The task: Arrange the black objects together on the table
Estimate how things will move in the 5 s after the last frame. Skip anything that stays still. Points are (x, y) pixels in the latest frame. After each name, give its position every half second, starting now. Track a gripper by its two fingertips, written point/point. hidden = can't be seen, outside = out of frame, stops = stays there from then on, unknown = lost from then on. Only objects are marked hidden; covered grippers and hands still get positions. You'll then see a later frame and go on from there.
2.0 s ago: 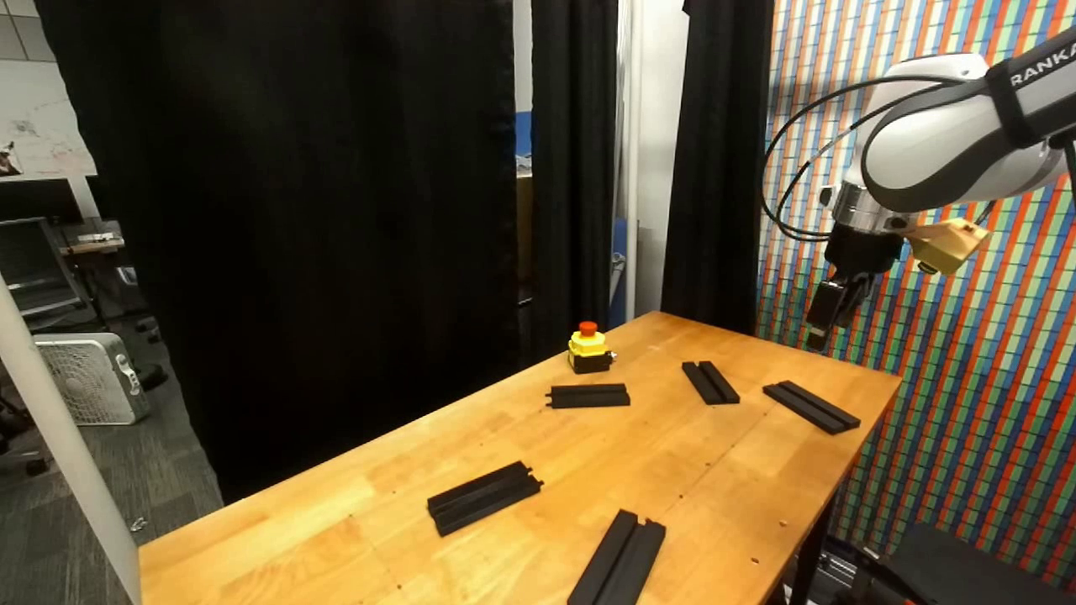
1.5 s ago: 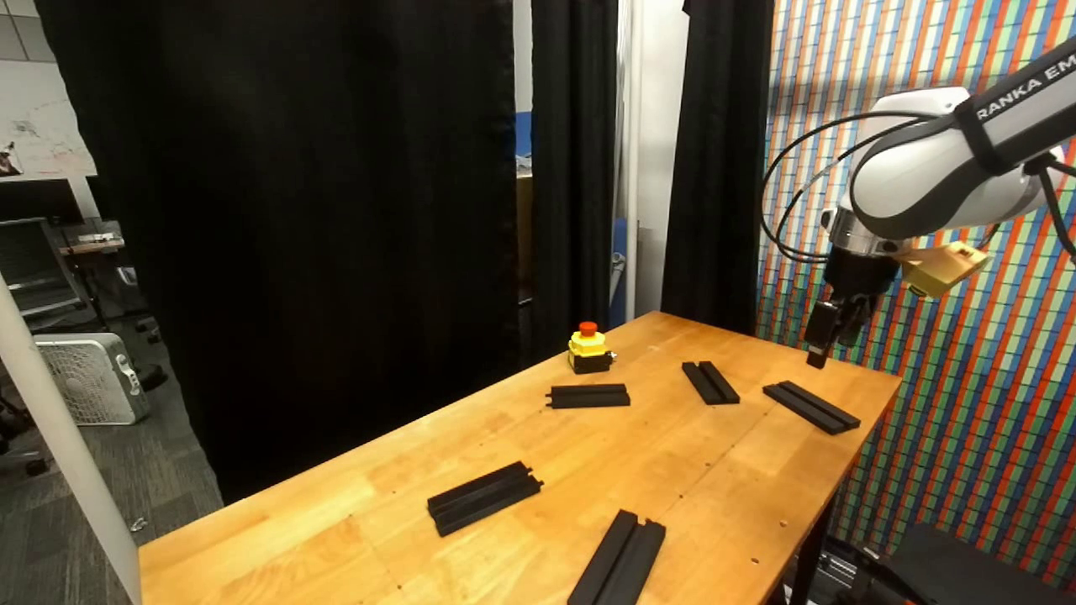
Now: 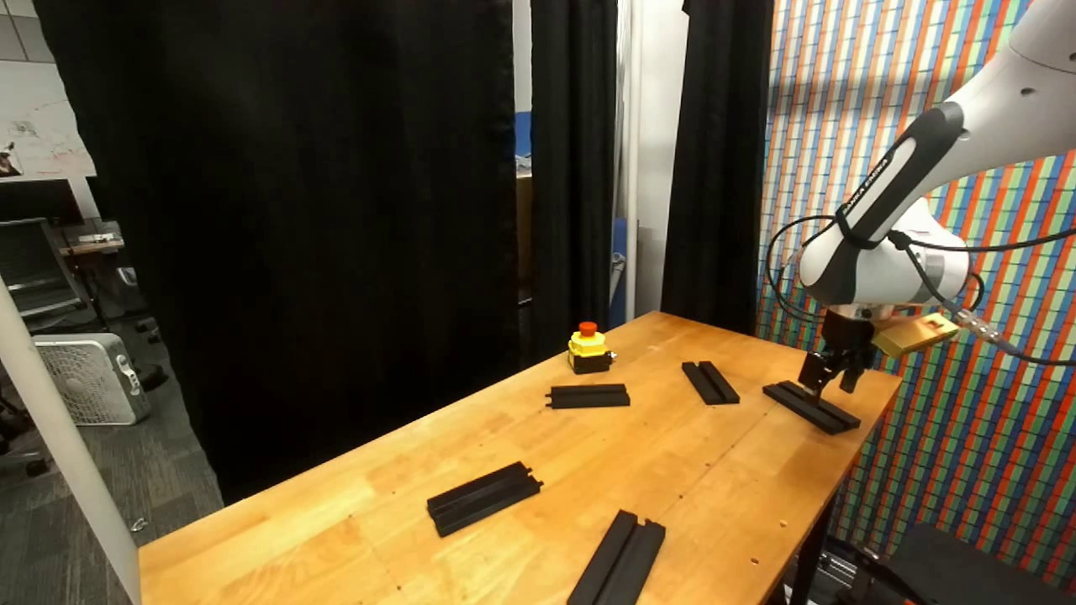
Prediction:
black track piece: (810, 407) (810, 407) (809, 407) (807, 408) (789, 423) (758, 450) (728, 470) (716, 474) (706, 476) (694, 477) (691, 477)
gripper: (845, 391)/(813, 405) (836, 405)/(805, 417) (829, 410)/(804, 420) (826, 407)/(801, 418) (813, 417)/(785, 430) (782, 446)/(754, 460) (745, 469)/(718, 486) (735, 472)/(707, 489) (725, 475)/(689, 497) (705, 453)/(666, 473) (724, 390)/(679, 401)

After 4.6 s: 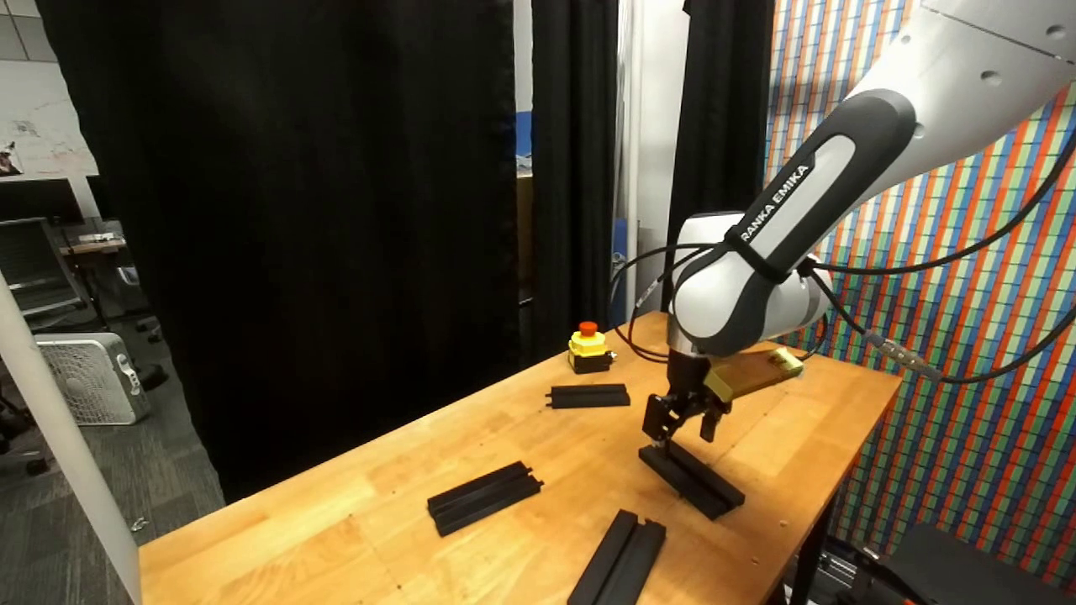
gripper: (705, 440)/(664, 458) (732, 382)/(687, 391) (751, 371)/(707, 377) (734, 383)/(692, 387) (734, 380)/(693, 383) (733, 380)/(692, 383) (732, 379)/(691, 382) (729, 379)/(688, 382) (726, 382)/(685, 384) (728, 387)/(688, 389) (724, 391)/(692, 392)

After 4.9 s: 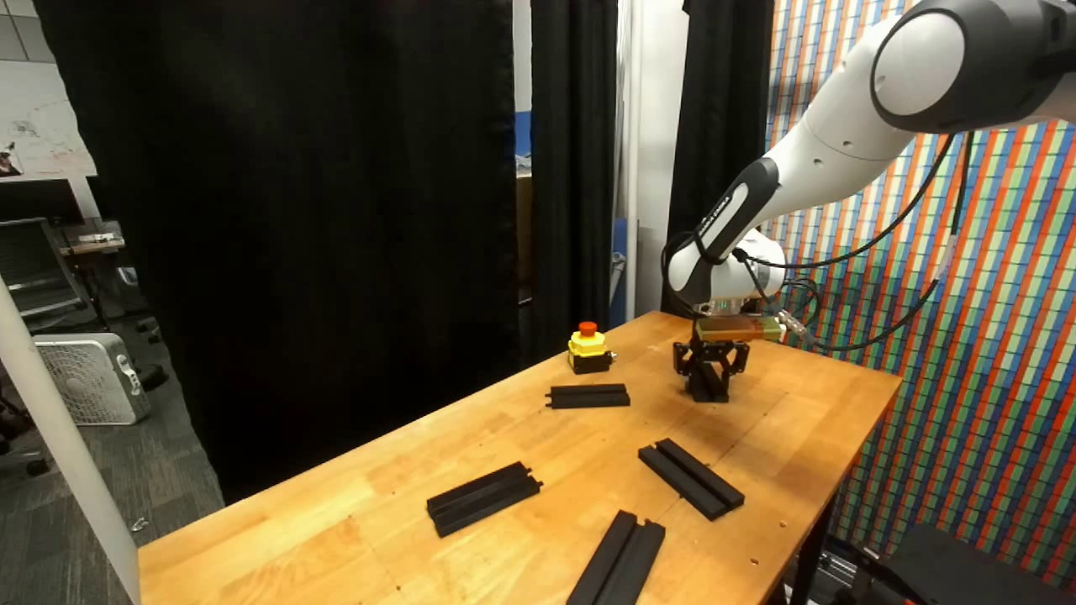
black track piece: (706, 382) (709, 393) (713, 405) (702, 428) (692, 451) (689, 463) stops
gripper: (723, 390)/(692, 392) (726, 399)/(694, 402) (733, 412)/(698, 419) (737, 438)/(701, 449) (719, 465)/(684, 482) (716, 466)/(684, 485) (721, 472)/(691, 493) stops

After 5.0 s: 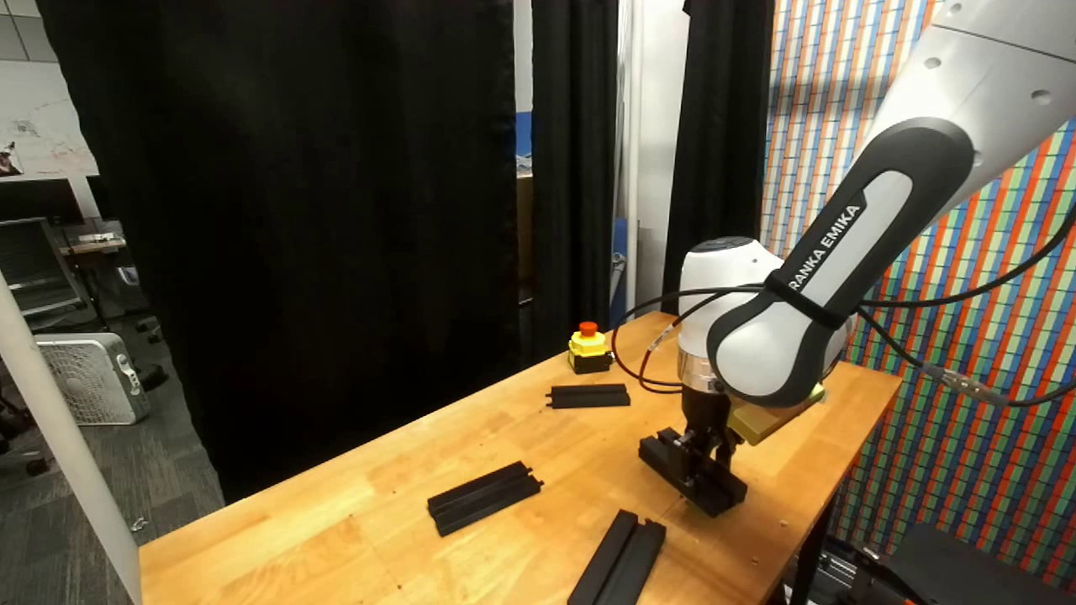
gripper: (720, 472)/(692, 493) (721, 468)/(690, 492) (722, 461)/(685, 489) (690, 415)/(657, 443) (639, 375)/(624, 407) (610, 373)/(608, 404) (609, 374)/(610, 402) (609, 380)/(610, 405) (608, 383)/(610, 404) (609, 385)/(611, 403) (627, 392)/(630, 411)

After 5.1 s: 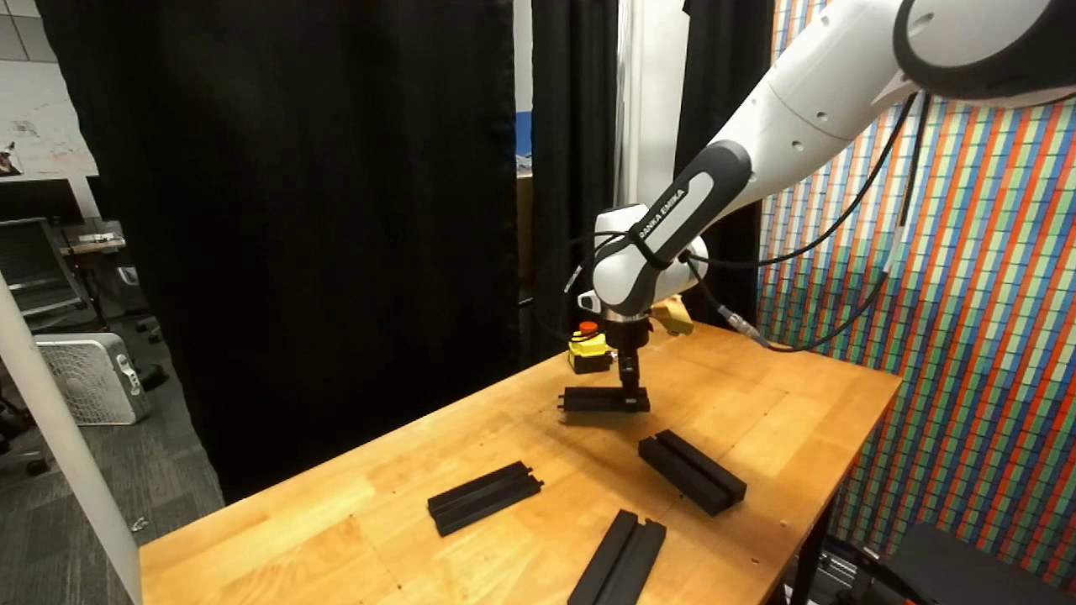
black track piece: (605, 398) (625, 405) (652, 425) (680, 448) (687, 453) (689, 455) stops
gripper: (630, 393)/(632, 411) (657, 403)/(650, 423) (694, 430)/(674, 450) (722, 458)/(694, 477) (718, 453)/(687, 469) (722, 461)/(688, 476) (726, 466)/(691, 480) stops

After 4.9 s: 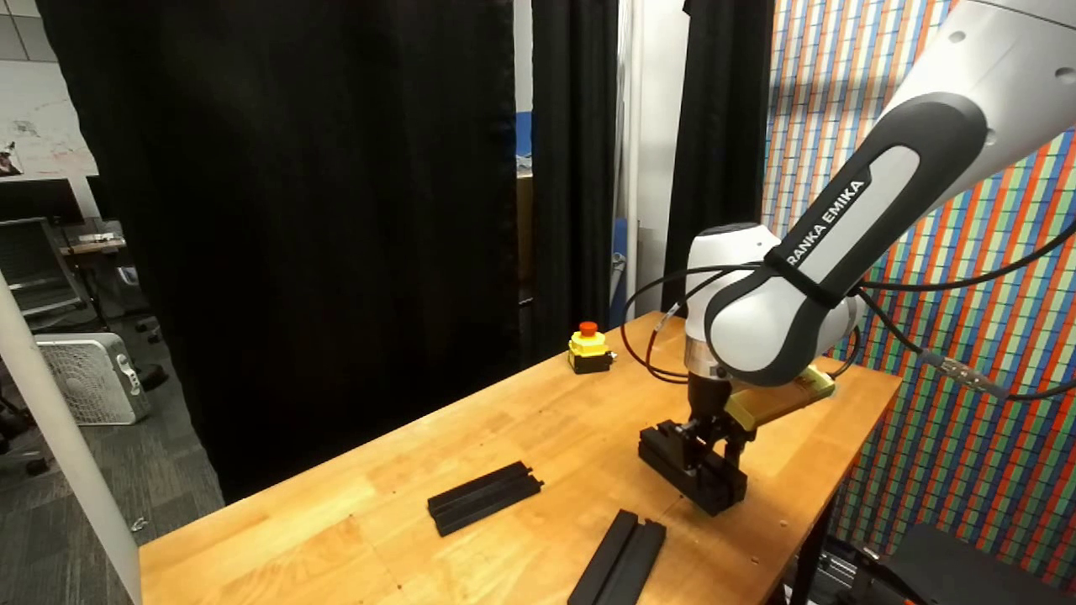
gripper: (728, 468)/(696, 485) (729, 469)/(697, 486) (735, 463)/(692, 486) (725, 454)/(685, 481) (682, 444)/(650, 484) (639, 446)/(600, 485) (636, 472)/(577, 495) (653, 528)/(581, 530) (649, 583)/(576, 556) (635, 590)/(572, 546) (654, 601)/(582, 565)

